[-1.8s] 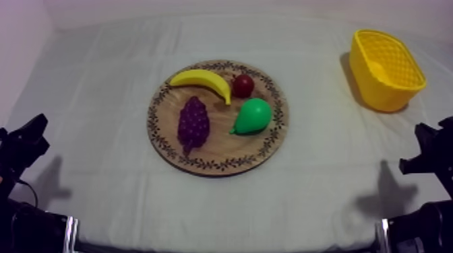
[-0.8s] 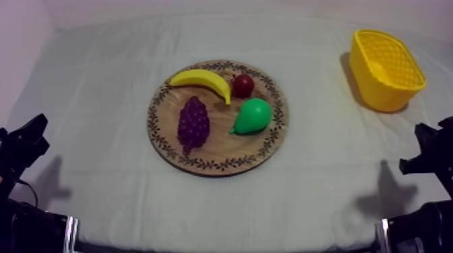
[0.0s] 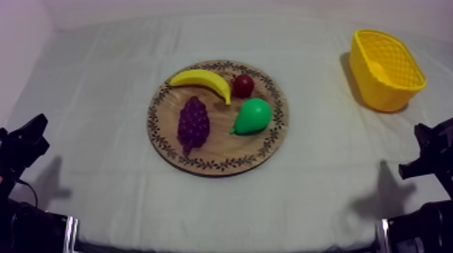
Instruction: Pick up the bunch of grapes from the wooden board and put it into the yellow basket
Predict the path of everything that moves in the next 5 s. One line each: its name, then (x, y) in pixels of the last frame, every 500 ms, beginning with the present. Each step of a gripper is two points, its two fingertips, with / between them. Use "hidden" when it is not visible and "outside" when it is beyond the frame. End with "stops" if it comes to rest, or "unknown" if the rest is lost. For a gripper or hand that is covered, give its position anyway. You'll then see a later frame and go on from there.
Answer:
robot's right gripper: (422, 131)/(422, 131) (421, 123)/(422, 123) (418, 63)/(418, 63) outside outside outside (189, 53)/(189, 53) (177, 75)/(214, 62) (176, 104)/(226, 84) (171, 120)/(217, 101) (175, 127)/(216, 110)

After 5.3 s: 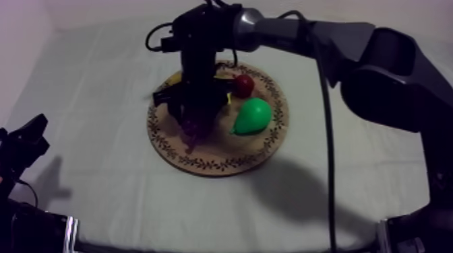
purple bunch of grapes: (197, 121) (233, 70) (317, 11) (387, 7) (405, 34) (390, 63) (372, 67) (376, 70) (380, 72) stops
robot's right gripper: (181, 118)/(212, 105) (208, 67)/(242, 55) outside outside (391, 25)/(414, 23) (375, 50)/(401, 46) (382, 24)/(416, 23) (420, 12)/(447, 16) (433, 67)/(439, 67) (425, 117)/(425, 117) (421, 129)/(421, 129)

